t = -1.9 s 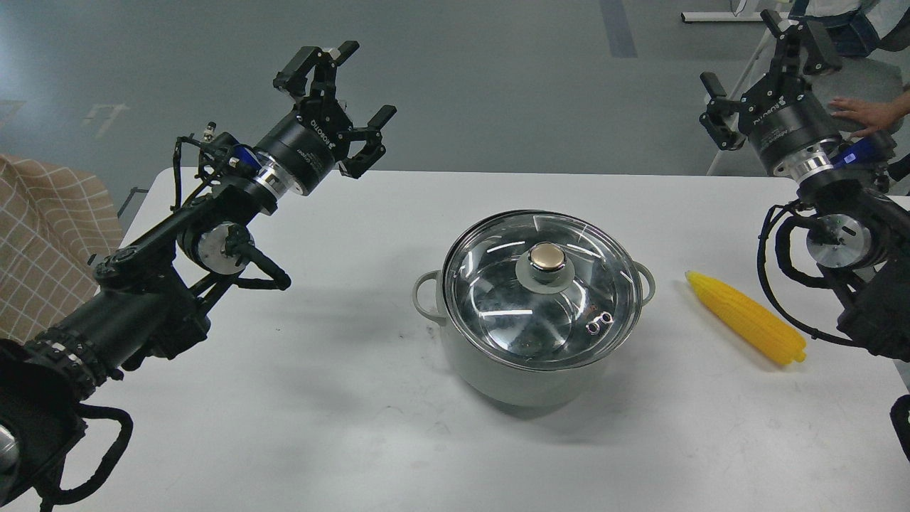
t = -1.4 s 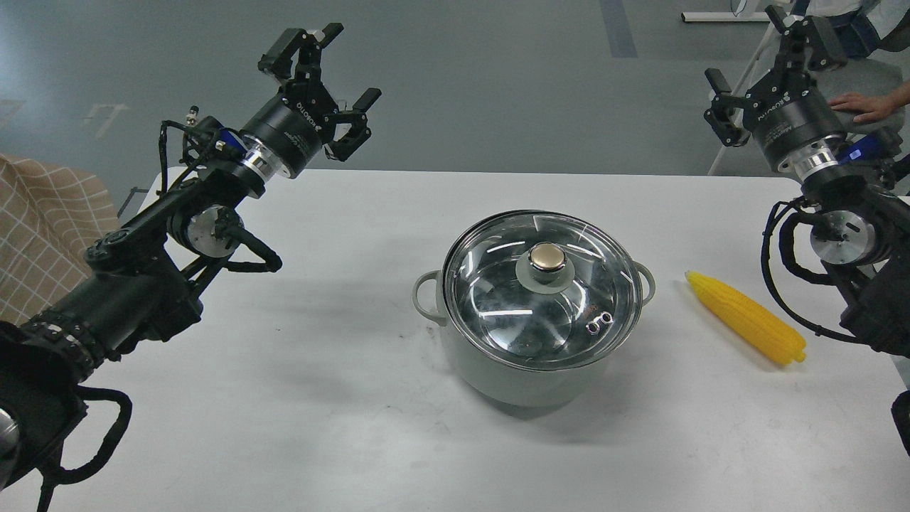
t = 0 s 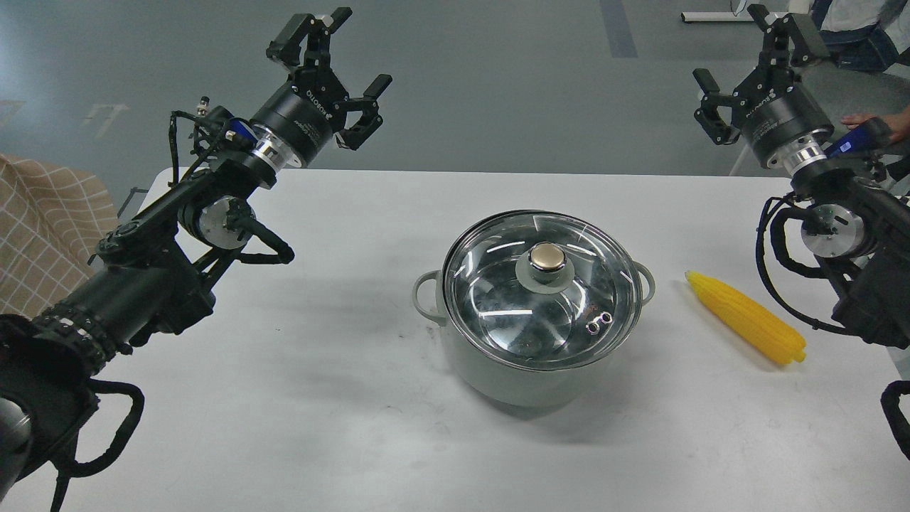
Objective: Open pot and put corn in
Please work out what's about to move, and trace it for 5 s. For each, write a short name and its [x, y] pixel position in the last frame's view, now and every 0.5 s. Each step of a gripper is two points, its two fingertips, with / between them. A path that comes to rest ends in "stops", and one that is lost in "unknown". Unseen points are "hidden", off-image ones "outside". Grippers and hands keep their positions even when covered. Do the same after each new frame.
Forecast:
glass pot lid: [540, 290] [540, 290] [540, 290] [540, 290] [540, 290] [540, 290] [540, 290] [542, 289] [562, 238] [424, 130] [314, 165]
robot's left gripper: [345, 15]/[385, 76] [357, 18]/[397, 79] outside/[424, 57] [528, 64]/[497, 74] [556, 234]/[529, 173] [579, 280]/[554, 225] [574, 283]/[552, 238] [569, 258]/[568, 256] [590, 212]/[589, 209] [447, 89]/[445, 85] [304, 108]/[300, 105]
robot's right gripper: [748, 13]/[697, 72] [743, 22]/[693, 80] [747, 18]/[697, 77] [760, 26]/[710, 84] [770, 34]/[719, 91] [768, 37]/[717, 94] [767, 38]/[717, 94] [767, 38]/[717, 94] [778, 35]/[726, 92] stops

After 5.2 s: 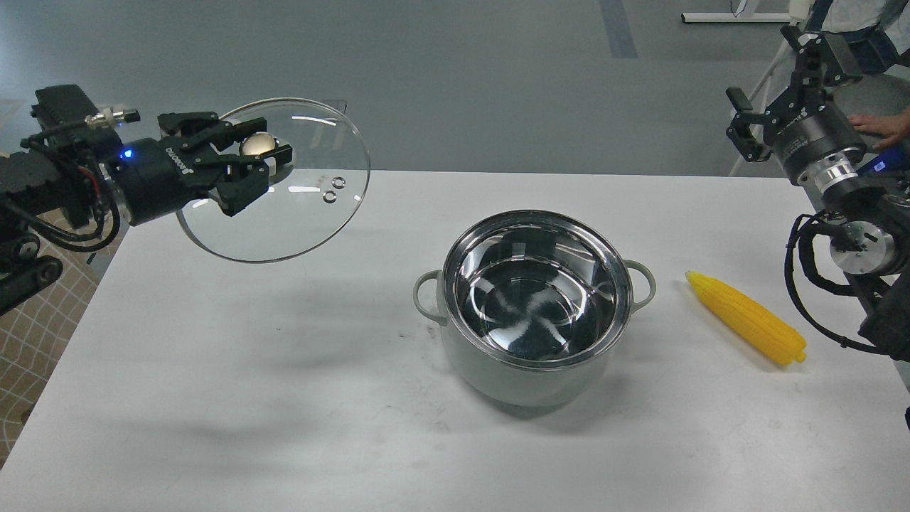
glass pot lid: [273, 181] [258, 225] [258, 271] [260, 306] [259, 316] stops
robot's left gripper: [278, 147]/[274, 144] [233, 198]/[225, 192] [253, 260]/[242, 252] [272, 279]/[259, 269] [275, 294]/[246, 273] [279, 266]/[242, 241] [251, 63]/[225, 82] outside outside/[291, 1] outside/[309, 7] outside/[314, 10]
robot's right gripper: [782, 34]/[730, 91] [781, 36]/[730, 93] [780, 38]/[729, 95] [779, 41]/[729, 98] [779, 41]/[729, 98] [789, 42]/[737, 98] outside/[784, 64] [768, 89]/[796, 125] [728, 244]/[777, 229] [753, 319]/[797, 287] [728, 339]/[764, 310]

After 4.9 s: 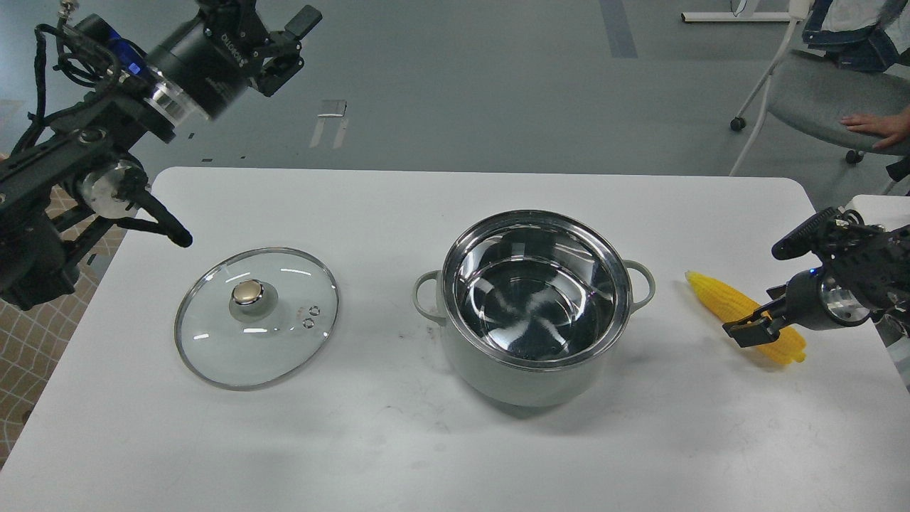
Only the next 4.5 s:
yellow corn cob: [748, 319] [744, 314] [693, 195] [583, 234] [561, 267] [548, 274] [536, 298] stops
robot's left gripper: outside/[313, 10] outside/[315, 11] outside/[317, 11] outside/[324, 15] outside/[325, 16] outside/[325, 17] outside/[324, 17] outside/[325, 22] [330, 19]/[358, 79] [320, 40]/[358, 96]
robot's right gripper: [733, 335]/[772, 305] [738, 329]/[738, 329] [671, 199]/[671, 199] [565, 257]/[566, 255] [550, 298]/[558, 279] [538, 310]/[554, 275] [526, 291]/[551, 243] [540, 26]/[590, 15] outside/[700, 42] outside/[678, 60]

